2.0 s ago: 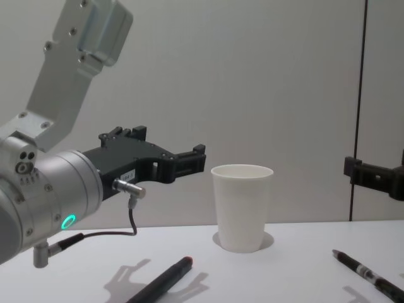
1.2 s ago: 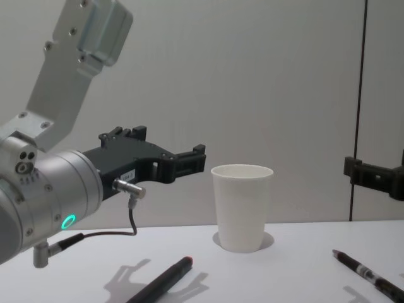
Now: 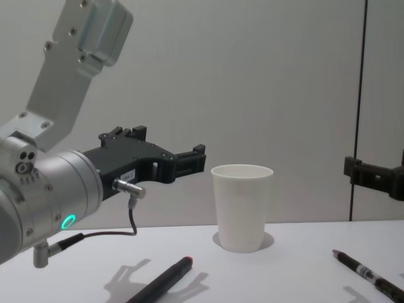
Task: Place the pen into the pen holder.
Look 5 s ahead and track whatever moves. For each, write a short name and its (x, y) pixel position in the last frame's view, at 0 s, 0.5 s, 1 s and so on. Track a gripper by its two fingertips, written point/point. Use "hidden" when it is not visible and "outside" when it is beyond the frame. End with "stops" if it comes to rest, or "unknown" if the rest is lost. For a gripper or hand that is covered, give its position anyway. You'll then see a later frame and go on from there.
right gripper: (348, 165)/(403, 156) (348, 165)/(403, 156) (354, 171)/(403, 162) (371, 184)/(403, 175) (384, 201)/(403, 193) (372, 225)/(403, 217) (369, 255)/(403, 244) (358, 270)/(403, 258) (347, 276)/(402, 264) (338, 274)/(394, 263) (337, 273)/(387, 263)

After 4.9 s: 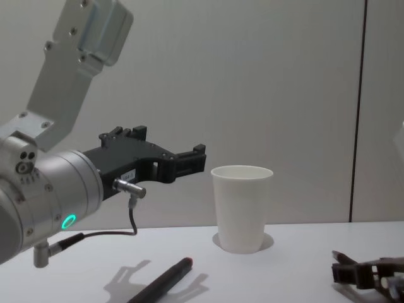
black ballpoint pen: (374, 278) (375, 279) (376, 280) (377, 280) (381, 280) (382, 280) (382, 279) (383, 279) (372, 252) (350, 200) (321, 144)
right gripper: (336, 273)/(388, 263) (342, 272)/(385, 264) (349, 272)/(383, 265) (355, 271)/(381, 266) (361, 271)/(376, 267) (365, 271)/(376, 267) (367, 271)/(376, 267) (367, 270)/(376, 267) (356, 244)/(368, 240) (338, 192)/(351, 188) (310, 136)/(323, 131)

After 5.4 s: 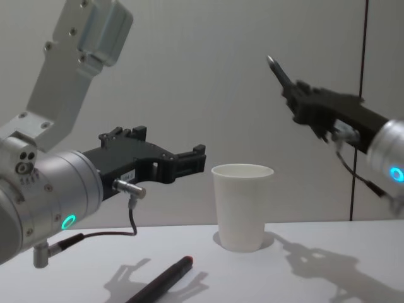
black ballpoint pen: (297, 99) (268, 83) (250, 85) (239, 90) (234, 101) (230, 114) (233, 135) (241, 162) (249, 188) (250, 195) (250, 196)
right gripper: (287, 92)/(299, 86) (257, 76)/(270, 70) (242, 79)/(253, 72) (232, 85)/(243, 79) (226, 97)/(238, 91) (222, 111)/(232, 104) (217, 118)/(235, 108) (212, 122)/(242, 107) (207, 126)/(249, 105) (229, 125)/(276, 107) (254, 126)/(303, 111)

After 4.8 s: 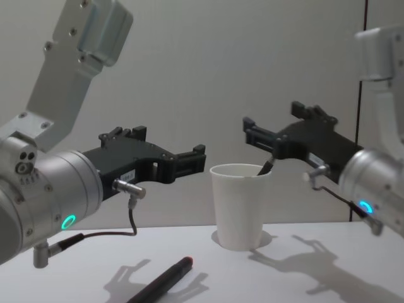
left gripper: (141, 131)/(200, 150) (141, 131)/(200, 150) (141, 131)/(200, 150) (141, 131)/(200, 150) (140, 131)/(200, 150) (139, 133)/(198, 152) (137, 136)/(196, 154) (124, 156)/(184, 176) (122, 194)/(181, 218) (121, 231)/(181, 256) (119, 264)/(181, 289)
right gripper: (247, 124)/(295, 108) (266, 129)/(316, 116) (297, 141)/(350, 129) (327, 153)/(383, 143) (346, 162)/(403, 154) (347, 164)/(403, 155) stops

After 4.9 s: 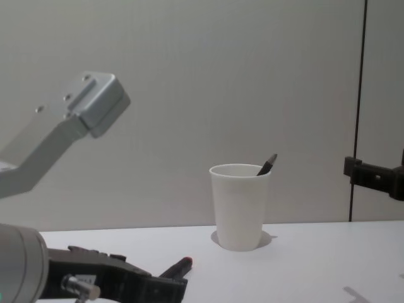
black marker with red ends: (157, 288) (157, 288) (157, 288) (157, 288) (157, 288) (157, 288) (159, 290) (159, 283) (148, 243) (145, 183) (173, 131)
left gripper: (120, 261)/(181, 287) (117, 275)/(178, 298) (115, 283)/(175, 302) (113, 287)/(173, 302) (113, 289)/(171, 302) (121, 292)/(166, 302) (136, 298)/(157, 302) (141, 291)/(153, 295) (133, 252)/(144, 258) (131, 195)/(142, 199) (158, 145)/(169, 148)

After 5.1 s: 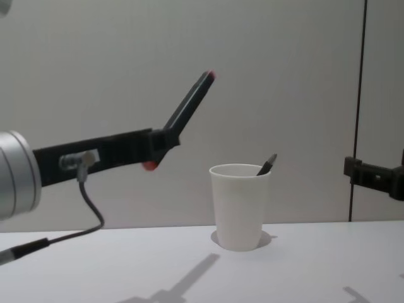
black marker with red ends: (181, 121) (233, 110) (278, 104) (288, 115) (289, 126) stops
left gripper: (165, 135)/(175, 138) (216, 127)/(226, 130) (259, 123)/(269, 126) (269, 134)/(279, 138) (267, 144)/(277, 149) stops
right gripper: (348, 165)/(403, 156) (348, 165)/(403, 156) (348, 165)/(403, 156) (348, 165)/(403, 156) (348, 165)/(403, 156) (348, 163)/(403, 155) (343, 153)/(397, 151) (334, 128)/(380, 145) (325, 104)/(363, 139) (311, 82)/(341, 132) (299, 73)/(326, 127)

